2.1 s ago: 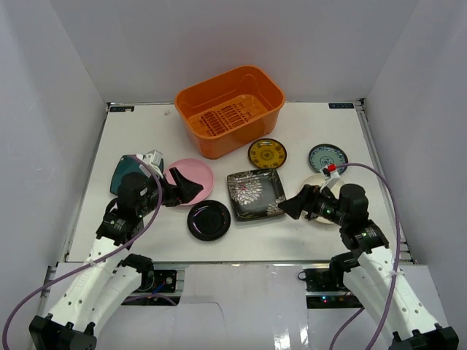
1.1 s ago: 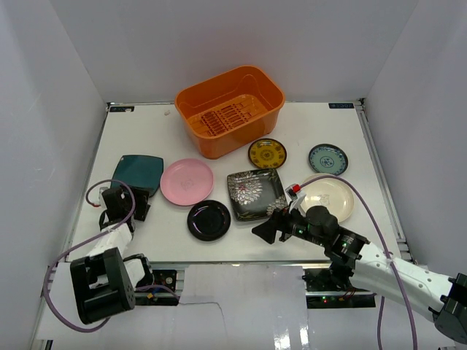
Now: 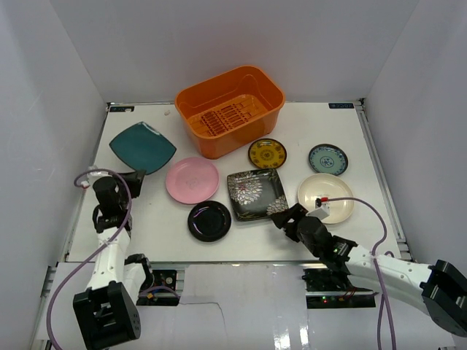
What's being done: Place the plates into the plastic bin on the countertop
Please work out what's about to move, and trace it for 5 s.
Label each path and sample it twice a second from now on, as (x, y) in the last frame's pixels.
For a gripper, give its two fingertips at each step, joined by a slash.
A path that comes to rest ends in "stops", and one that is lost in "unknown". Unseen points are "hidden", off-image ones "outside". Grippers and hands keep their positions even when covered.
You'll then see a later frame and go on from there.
teal square plate: (143, 148) (172, 98) (222, 88) (233, 102) (233, 112) (234, 113) (236, 113) stops
black floral square plate: (257, 195) (257, 195) (260, 201) (259, 161) (261, 110) (237, 84) (230, 103) (224, 115) (219, 121) stops
pink round plate: (192, 180) (192, 180) (192, 180) (192, 180) (192, 180) (192, 180) (192, 180) (192, 179) (191, 176) (193, 146) (214, 89)
robot's left gripper: (144, 170)/(144, 170) (160, 124)/(160, 124) (209, 97)/(209, 97) (217, 113)/(217, 112) (214, 104)/(221, 91) (158, 98)/(168, 88) (155, 186)/(169, 173) (164, 201)/(176, 188) (171, 189)/(172, 189) (156, 163)/(156, 163) (188, 97)/(188, 97)
robot's right gripper: (272, 215)/(283, 223) (276, 205)/(280, 210) (284, 206)/(285, 206) (288, 161)/(289, 162) (289, 106)/(290, 106) (267, 78)/(268, 79) (251, 101)/(252, 101) (244, 93)/(257, 99) (266, 111)/(285, 114) (294, 186)/(316, 188) (294, 211)/(307, 210)

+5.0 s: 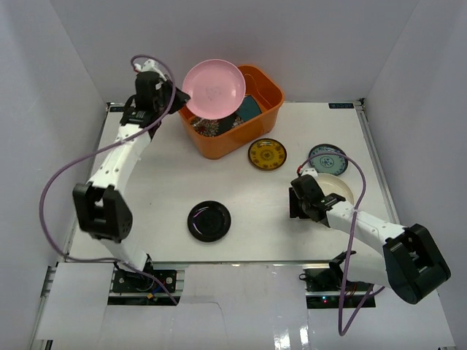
pink round plate: (214, 89) (232, 105) (243, 105) (243, 105) hidden (243, 104) stops
cream round plate: (326, 198) (329, 204) (316, 159) (257, 76) (248, 98) (243, 101) stops
black round plate: (209, 221) (209, 221) (209, 221) (209, 221) (209, 221) (211, 218) (221, 166) (232, 91) (229, 95) (242, 90) (246, 99)
blue patterned small plate: (328, 160) (328, 160) (328, 160) (328, 160) (328, 160) (328, 160) (327, 158) (326, 150) (305, 107) (265, 81) (250, 81)
robot's left gripper: (188, 97)/(188, 97) (208, 110)/(211, 109) (204, 90)/(221, 81) (174, 189)/(190, 182) (180, 222)/(195, 213) (195, 221)/(195, 221) (199, 158)/(199, 158) (213, 94)/(213, 94) (214, 100)/(214, 100) (218, 100)/(231, 88) (218, 99)/(231, 91)
robot's right gripper: (294, 211)/(307, 210) (301, 205)/(302, 205) (288, 155)/(288, 155) (227, 87)/(227, 87) (222, 106)/(236, 96) (346, 157)/(364, 169) (344, 170)/(352, 181) (345, 163)/(345, 163) (318, 104)/(318, 104) (283, 81)/(283, 81) (260, 76)/(272, 83)

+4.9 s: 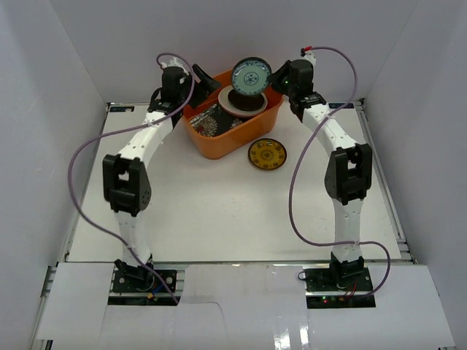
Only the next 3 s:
blue patterned small plate: (251, 77) (248, 92) (247, 98) stops
yellow patterned small plate: (267, 154) (267, 154) (268, 154) (278, 157) (282, 101) (252, 91) (244, 93)
robot's left gripper: (209, 96)/(221, 84) (230, 180)/(245, 176) (199, 176)/(218, 179) (181, 186)/(203, 190) (176, 182)/(199, 187) (168, 178)/(191, 181) (164, 175)/(188, 177)
robot's right gripper: (269, 77)/(270, 78) (293, 108)/(303, 113) (282, 163)/(292, 169) (285, 160)/(285, 160) (304, 110)/(304, 110) (264, 84)/(264, 84) (259, 82)/(275, 90)

